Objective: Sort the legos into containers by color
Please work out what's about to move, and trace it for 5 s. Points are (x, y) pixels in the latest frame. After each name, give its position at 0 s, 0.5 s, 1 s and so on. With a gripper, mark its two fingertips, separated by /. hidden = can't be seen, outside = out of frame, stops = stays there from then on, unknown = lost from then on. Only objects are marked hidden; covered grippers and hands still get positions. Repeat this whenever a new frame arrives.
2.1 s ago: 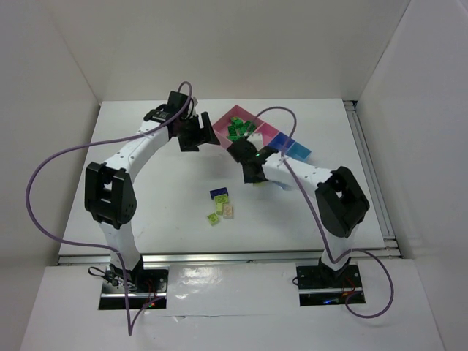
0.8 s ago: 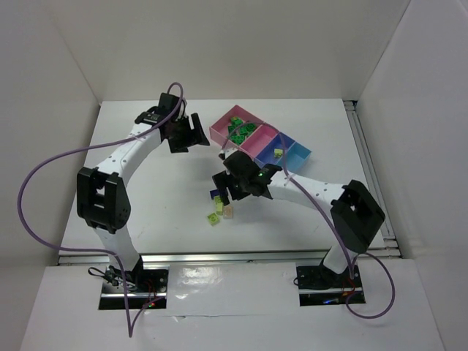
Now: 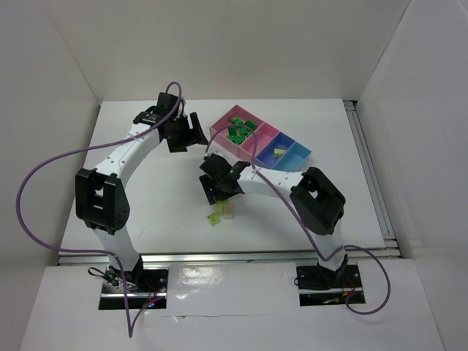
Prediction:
lime green lego brick: (279, 153) (279, 153) (279, 153) (273, 161) (270, 164) (270, 164) (270, 164) (270, 164) (270, 164) hidden hidden
lime green lego brick: (221, 199) hidden hidden hidden (281, 147) (281, 147) (281, 147) hidden (281, 147) stops
dark blue lego brick: hidden hidden hidden (218, 192) hidden hidden hidden hidden hidden (263, 142) (263, 142)
robot's left gripper: (187, 150)/(205, 143) (185, 152)/(203, 146) (185, 152)/(202, 145) (184, 152)/(202, 146) (181, 151)/(198, 144) (180, 151)/(197, 144) (179, 151)/(196, 144) (178, 152)/(195, 145) stops
robot's right gripper: (212, 201)/(229, 194) (218, 201)/(230, 196) (256, 152)/(269, 152) (261, 139)/(280, 141) (213, 205)/(232, 193) (207, 200)/(227, 189) (215, 195)/(229, 188) (225, 175)/(241, 169) (248, 132)/(266, 131) (252, 150)/(269, 147) (216, 214)/(233, 200)

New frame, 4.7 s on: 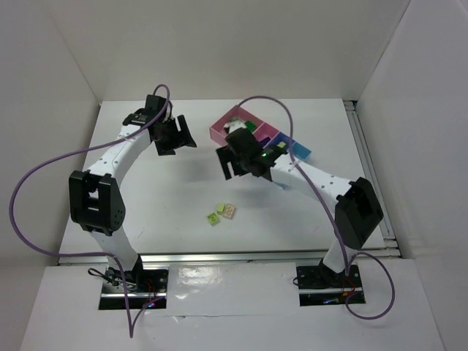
tan lego brick: (229, 211) (229, 211) hidden hidden hidden hidden (298, 162) (298, 162) (298, 162) hidden hidden
small lime green lego brick: (220, 208) (220, 208) hidden (220, 208) (220, 208) (220, 208) (220, 208) (221, 208) (230, 206) hidden hidden
robot's right gripper: (227, 171)/(247, 164) (223, 219)/(239, 205) (228, 214)/(240, 203) (239, 200)/(250, 193) (283, 160)/(296, 162) (277, 157)/(296, 159) (214, 205)/(234, 196) (216, 206)/(231, 202) (226, 204)/(231, 202) (268, 150)/(273, 151) (256, 150)/(273, 149)

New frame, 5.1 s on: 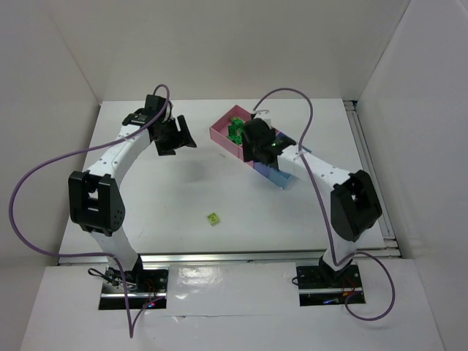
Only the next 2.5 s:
square lime green lego brick: (213, 219) (213, 219) hidden hidden hidden (276, 156)
robot's right gripper: (250, 155)/(266, 153) (212, 206)/(229, 194) (208, 225)/(217, 216) (227, 193)/(235, 189) (261, 148)/(279, 150) (279, 141)/(302, 149)

